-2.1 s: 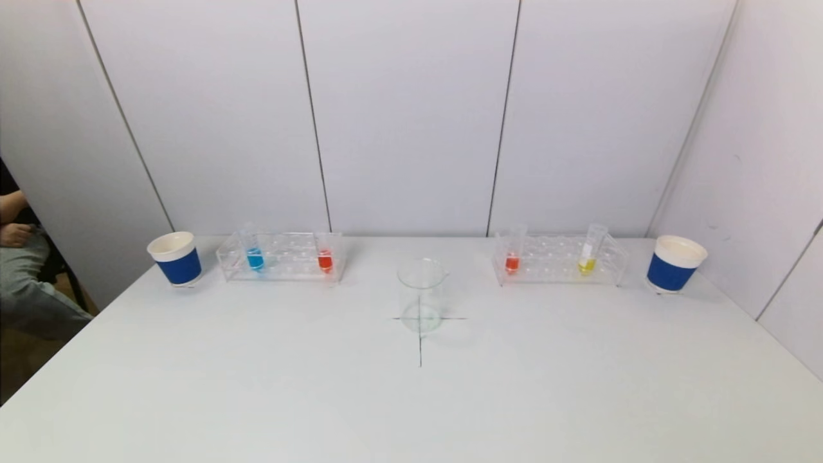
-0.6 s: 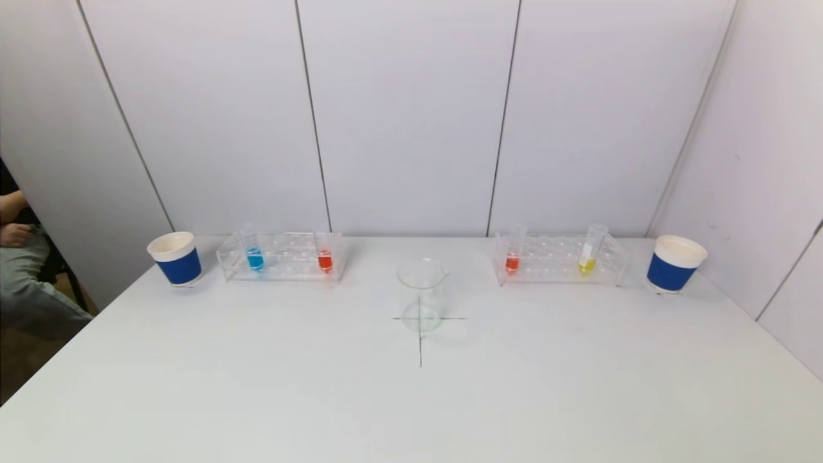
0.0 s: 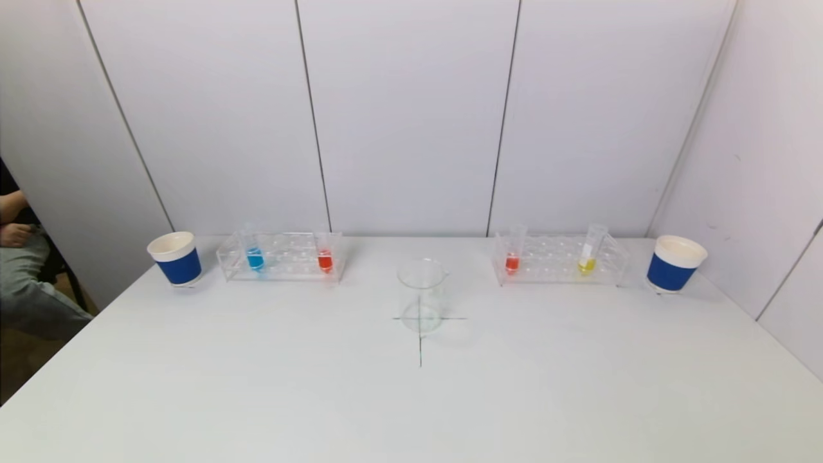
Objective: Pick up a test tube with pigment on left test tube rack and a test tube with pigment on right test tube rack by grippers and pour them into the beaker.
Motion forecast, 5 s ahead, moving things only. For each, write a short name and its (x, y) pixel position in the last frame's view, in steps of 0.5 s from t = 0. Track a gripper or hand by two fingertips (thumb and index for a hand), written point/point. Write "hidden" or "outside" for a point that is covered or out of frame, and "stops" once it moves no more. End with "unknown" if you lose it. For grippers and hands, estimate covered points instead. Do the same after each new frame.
robot's right gripper: outside outside outside outside outside (720, 146)/(804, 151) (659, 187)/(730, 189) (621, 218)/(683, 219) (595, 238)/(651, 238) (586, 250)/(639, 251) (586, 249)/(639, 252)

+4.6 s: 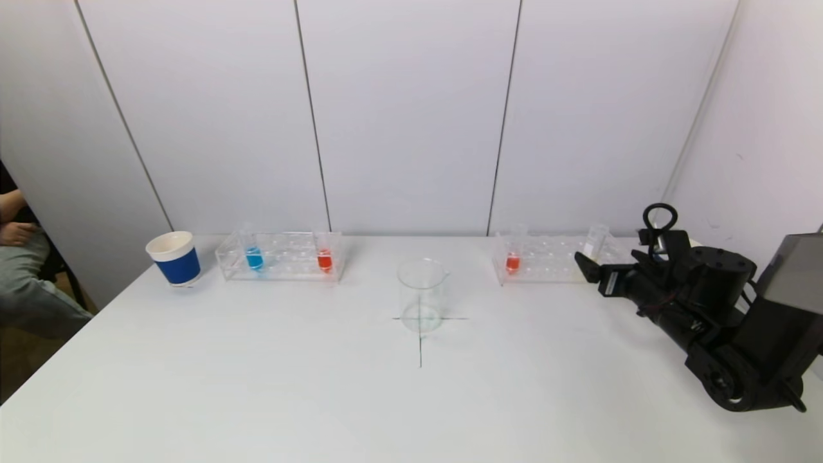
human hand: (35, 226)/(31, 235) (34, 222)/(32, 232) (33, 217)/(32, 228) (23, 207)/(22, 218) (13, 196)/(11, 208) (6, 189)/(3, 202) (5, 190)/(3, 202) (5, 192)/(3, 202) (4, 199)/(10, 214) (4, 211)/(14, 228) (2, 230)/(5, 243)
robot's right gripper: (585, 250)/(639, 252) (585, 249)/(638, 252) (584, 243)/(637, 246) (582, 236)/(634, 239) (580, 232)/(632, 235) (580, 228)/(631, 232) (579, 228)/(630, 231) stops

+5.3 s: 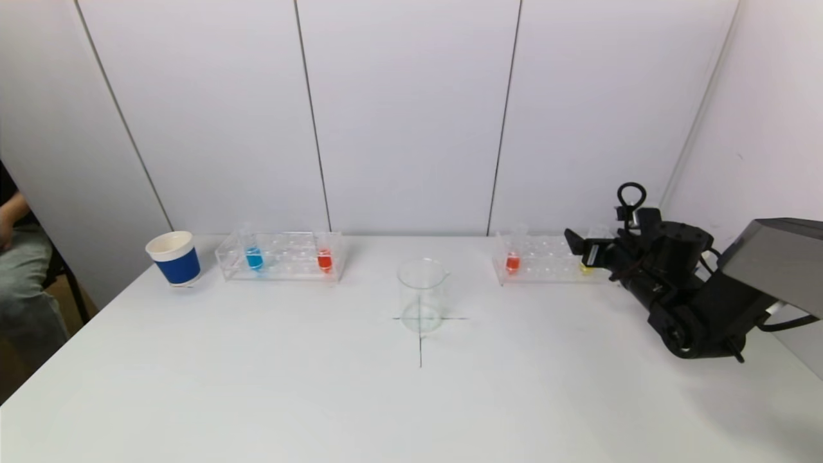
test tube with yellow pigment: (593, 250) (593, 250) (594, 250) (594, 250) (598, 238) (612, 207) (621, 170) (578, 144) (536, 117) (491, 128) (492, 136)
robot's right gripper: (574, 227)/(624, 230) (585, 228)/(612, 229) (593, 228)/(605, 229) (593, 228)/(605, 229) (597, 220)/(609, 221) (609, 191)/(622, 191) (628, 138)/(643, 138) (599, 104)/(615, 100) (524, 87)/(540, 80) (471, 104)/(485, 93) (468, 121)/(478, 107)

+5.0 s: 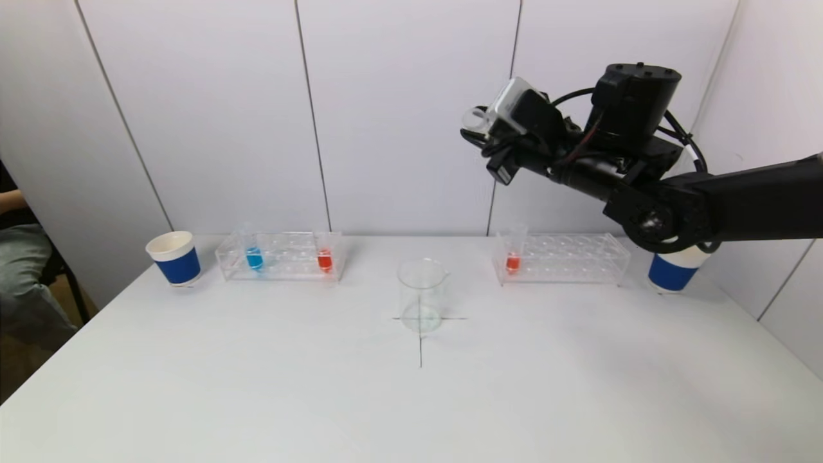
test tube with yellow pigment: (492, 136) (484, 143) (467, 159) (457, 179) (453, 191) (450, 198) (448, 205) (446, 211) (444, 216) (442, 227) (441, 231)
robot's right gripper: (468, 121)/(478, 107) (465, 130)/(473, 116) (445, 149)/(453, 135) (435, 174)/(442, 159) (434, 192)/(439, 178) (433, 201)/(436, 186) (433, 206)/(435, 192) (429, 212)/(431, 197) (428, 220)/(429, 206) (429, 231)/(429, 217) (427, 236)/(427, 223)

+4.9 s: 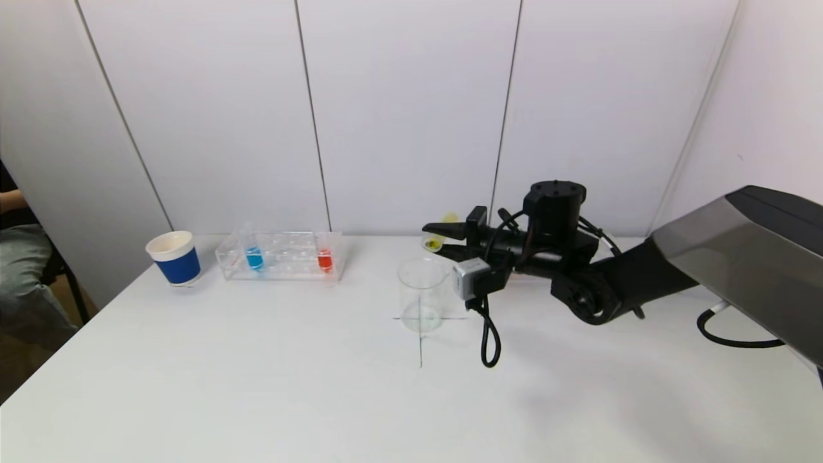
test tube with yellow pigment: (441, 232) (444, 230) (445, 228) (447, 225) (450, 223) (449, 222) (446, 219) (447, 215) (453, 201) (468, 168) (506, 139)
robot's right gripper: (427, 237)/(427, 224) (430, 237)/(429, 224) (432, 234)/(431, 221) (435, 232)/(433, 220) (438, 230)/(435, 218) (439, 230)/(435, 219) (433, 229)/(428, 218) (435, 223)/(430, 213) (437, 202)/(437, 188) (449, 164)/(454, 148) (477, 113)/(490, 102)

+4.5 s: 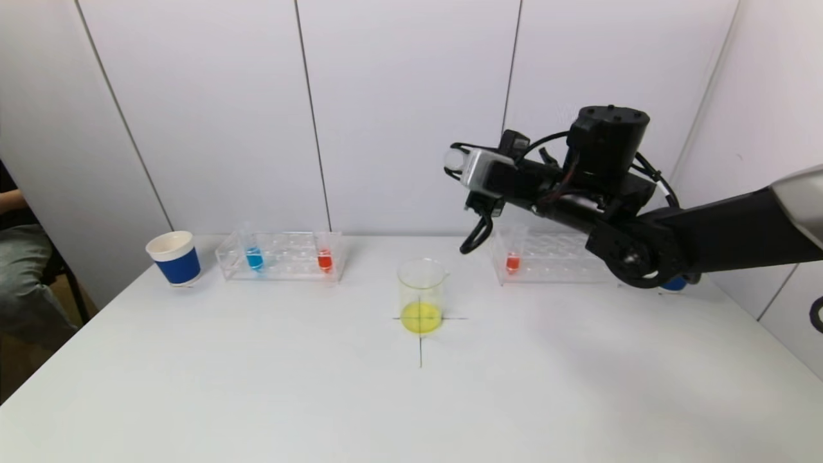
test tube with yellow pigment: (469, 166) (509, 137) (549, 109) (617, 99) (698, 116) (729, 142) (715, 168) (698, 195) (687, 220) (688, 235) (687, 243)
robot's right gripper: (450, 160)/(456, 145) (479, 110)/(492, 99) (523, 74)/(540, 69) (613, 61)/(630, 61) (704, 79)/(723, 80) (743, 107)/(762, 110) (718, 139)/(735, 142) (699, 168)/(714, 171) (694, 192)/(709, 195) (696, 208)/(711, 211) (695, 217)/(710, 220)

